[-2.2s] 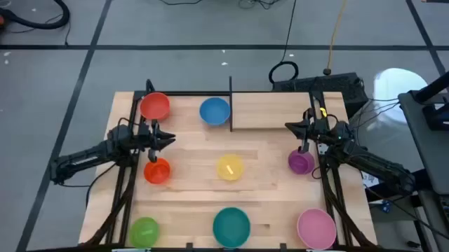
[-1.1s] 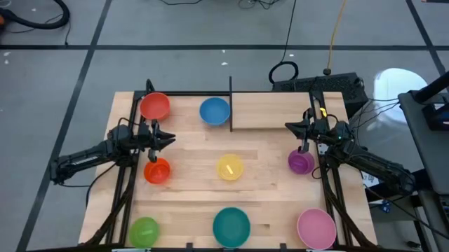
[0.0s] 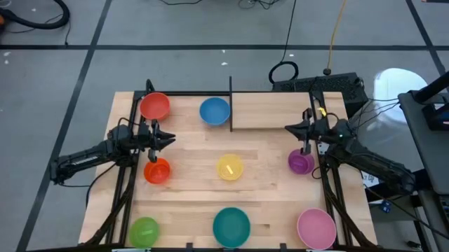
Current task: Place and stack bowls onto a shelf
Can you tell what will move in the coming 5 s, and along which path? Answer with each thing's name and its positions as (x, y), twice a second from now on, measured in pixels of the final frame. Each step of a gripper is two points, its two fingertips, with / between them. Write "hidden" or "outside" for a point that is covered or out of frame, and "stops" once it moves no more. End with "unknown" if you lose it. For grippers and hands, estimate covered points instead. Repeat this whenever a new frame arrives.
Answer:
pink bowl: (316, 229) (316, 229) (316, 229) (316, 229) (316, 229) (316, 229) (316, 229) (317, 230) (317, 230) (317, 231) (307, 226)
robot's right gripper: (287, 126)/(287, 126) (291, 121)/(291, 121) (301, 130)/(301, 130) (303, 147)/(303, 143) (311, 168)/(311, 165) (315, 193)/(314, 190) (313, 206)/(311, 202) (311, 211)/(310, 207) (311, 212)/(310, 209) (311, 214)/(309, 211) (301, 213)/(301, 212)

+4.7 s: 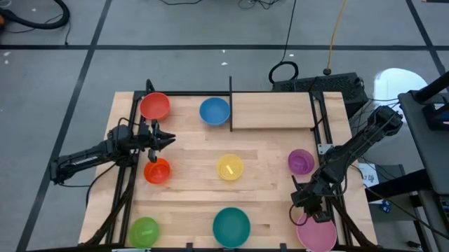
pink bowl: (316, 231) (301, 222) (279, 194) (262, 141) (279, 107) (286, 106) (293, 105) stops
robot's right gripper: (308, 219)/(306, 216) (295, 208)/(295, 208) (276, 175)/(276, 175) (267, 121)/(267, 121) (289, 95)/(289, 95) (303, 94)/(303, 94) (304, 95)/(304, 95) (304, 96)/(304, 96) (303, 97)/(304, 97) (301, 99)/(302, 98) (300, 99)/(304, 96)

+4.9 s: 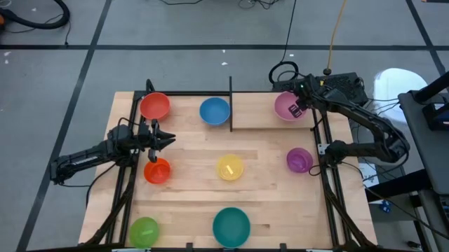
robot's right gripper: (300, 100)/(304, 97) (302, 96)/(306, 93) (295, 101)/(298, 96) (288, 140)/(285, 134) (275, 167)/(272, 161) (253, 189)/(252, 184) (243, 204)/(242, 199) (237, 208)/(236, 203) stops

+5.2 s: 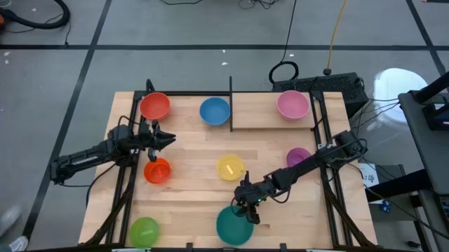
teal bowl: (235, 225) (239, 222) (248, 177) (271, 125) (286, 101) (291, 96) (289, 102) (291, 101) stops
robot's left gripper: (176, 137)/(176, 141) (176, 137)/(176, 141) (176, 137)/(176, 141) (176, 137)/(176, 141) (176, 137)/(176, 141) (176, 137)/(176, 141) (176, 137)/(176, 141) (176, 137)/(176, 141) (176, 136)/(175, 140) (173, 133)/(172, 136) (171, 130)/(171, 130)
robot's right gripper: (235, 213)/(234, 208) (233, 206)/(233, 206) (247, 156)/(247, 156) (281, 105)/(281, 105) (304, 84)/(304, 84) (305, 86)/(305, 86) (300, 93)/(300, 93) (299, 93)/(304, 89) (281, 94)/(284, 90) (271, 104)/(273, 99) (264, 114)/(265, 109)

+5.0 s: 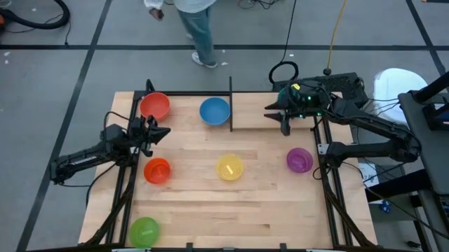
robot's left gripper: (171, 130)/(171, 130) (160, 119)/(160, 119) (164, 121)/(164, 121) (170, 125)/(171, 126) (184, 132)/(184, 134) (187, 132)/(187, 134) (197, 119)/(198, 121) (205, 123)/(204, 125) (206, 118)/(205, 120) stops
robot's right gripper: (264, 114)/(265, 109) (247, 116)/(248, 109) (223, 110)/(223, 103) (223, 117)/(223, 110) (227, 119)/(227, 112) (227, 119)/(227, 112) (228, 120)/(228, 113) (234, 120)/(233, 114) (236, 120)/(235, 113) (236, 119)/(236, 112) (238, 115)/(237, 108)

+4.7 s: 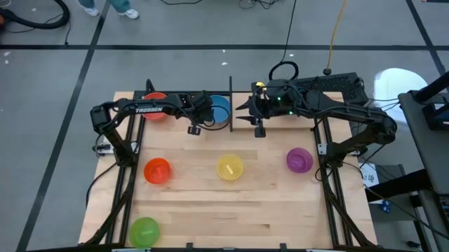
blue bowl: (215, 109) (215, 107) (215, 105) (215, 103) (215, 103) (215, 103) (214, 102) (212, 100) (209, 98) (200, 90) (206, 78)
robot's left gripper: (205, 116)/(205, 118) (206, 120)/(205, 122) (207, 118)/(206, 120) (212, 113)/(211, 115) (208, 114)/(208, 116) (209, 114)/(208, 116) (207, 112)/(207, 114) (208, 116)/(208, 118) (210, 113)/(210, 113) (205, 106)/(205, 106) (208, 93)/(208, 93)
robot's right gripper: (237, 116)/(237, 110) (238, 115)/(238, 108) (238, 115)/(238, 108) (239, 115)/(238, 108) (239, 113)/(239, 106) (239, 113)/(239, 106) (239, 113)/(239, 106) (239, 113)/(239, 106) (239, 113)/(239, 106) (241, 112)/(241, 105) (260, 109)/(260, 102)

